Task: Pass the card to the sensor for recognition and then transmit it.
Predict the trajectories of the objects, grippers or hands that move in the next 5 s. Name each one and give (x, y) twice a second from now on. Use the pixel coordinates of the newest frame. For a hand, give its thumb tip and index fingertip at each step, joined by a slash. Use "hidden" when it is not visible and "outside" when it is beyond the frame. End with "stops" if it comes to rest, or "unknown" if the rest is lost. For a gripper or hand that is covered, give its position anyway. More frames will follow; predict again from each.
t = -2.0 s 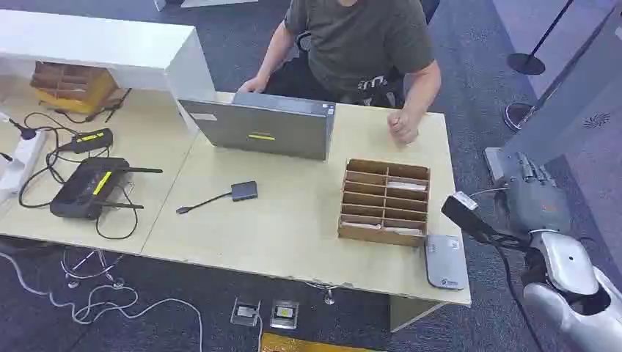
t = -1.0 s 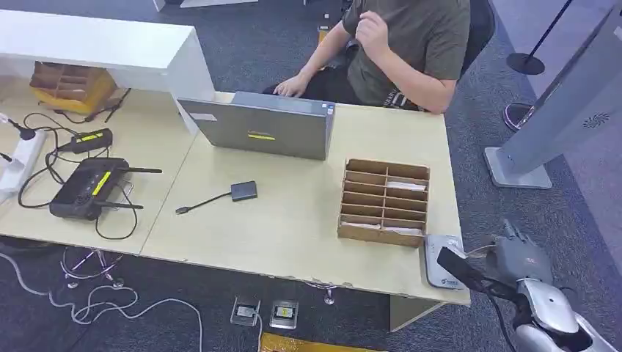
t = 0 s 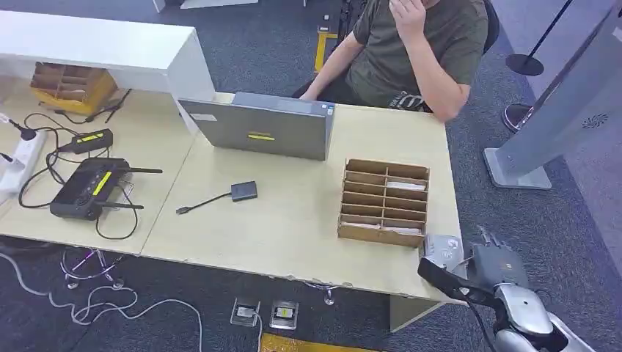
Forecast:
yellow printed card: (465, 261) (459, 264) (482, 248) (492, 231) (478, 212) (461, 193) (450, 182) (445, 171) (431, 155) (368, 113) (371, 123)
right robot hand: (473, 253)/(480, 228) (466, 255)/(472, 229) (491, 238)/(501, 210) (502, 221)/(513, 188) (486, 203)/(494, 166) (470, 184)/(477, 148) (457, 173)/(466, 138) (444, 174)/(454, 137) (431, 190)/(444, 145) (428, 194)/(454, 146) (431, 223)/(454, 168)
human hand on the right: (397, 0)/(392, 2) (405, 0)/(403, 1) (401, 15)/(398, 23) (413, 38)/(408, 50) (427, 63)/(421, 75) (432, 106)/(430, 121) (438, 157)/(442, 176) (439, 160)/(443, 174) (425, 150)/(430, 160) (359, 104)/(363, 115) (368, 122)/(369, 132)

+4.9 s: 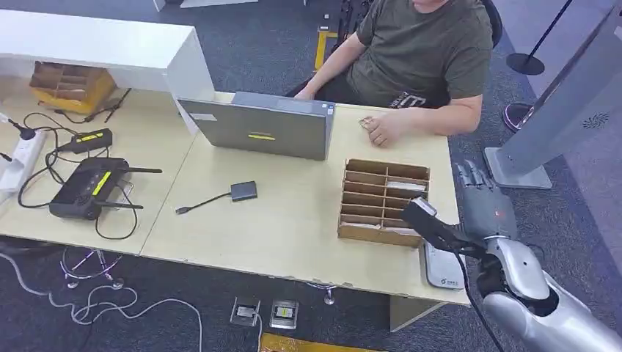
right robot hand: (433, 218)/(458, 163) (420, 245)/(437, 185) (409, 263)/(415, 201) (397, 262)/(402, 202) (391, 255)/(397, 198) (394, 250)/(400, 194) (397, 246)/(403, 190) (404, 248)/(409, 193) (406, 254)/(409, 200) (402, 256)/(406, 203) (402, 252)/(404, 204)

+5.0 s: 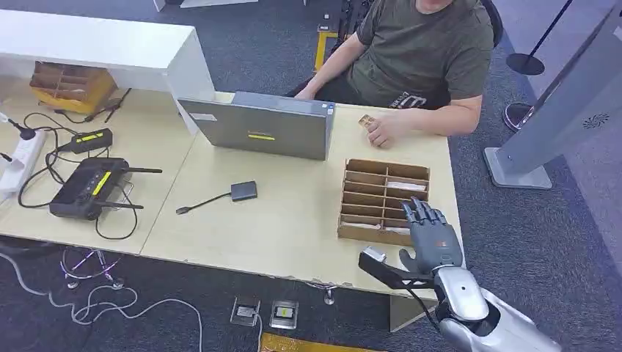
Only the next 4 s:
thin printed card: (403, 230) (402, 238) (402, 239) (402, 212) (402, 190) (402, 169) (399, 149) (374, 115) (387, 108)
wooden slotted organizer: (384, 202) (387, 216) stops
right robot hand: (402, 252)/(404, 204) (406, 234)/(415, 202) (406, 231)/(415, 200) (407, 200)/(418, 163) (407, 177)/(418, 138) (407, 156)/(417, 116) (404, 141)/(417, 100) (402, 162)/(433, 107) (546, 177)/(586, 131)
human hand on the right: (368, 125)/(369, 135) (368, 126)/(370, 136) (368, 127)/(370, 137) (368, 127)/(370, 137) (378, 130)/(380, 146) (390, 134)/(392, 157) (398, 134)/(398, 159) (379, 108)/(382, 116) (395, 98)/(395, 108)

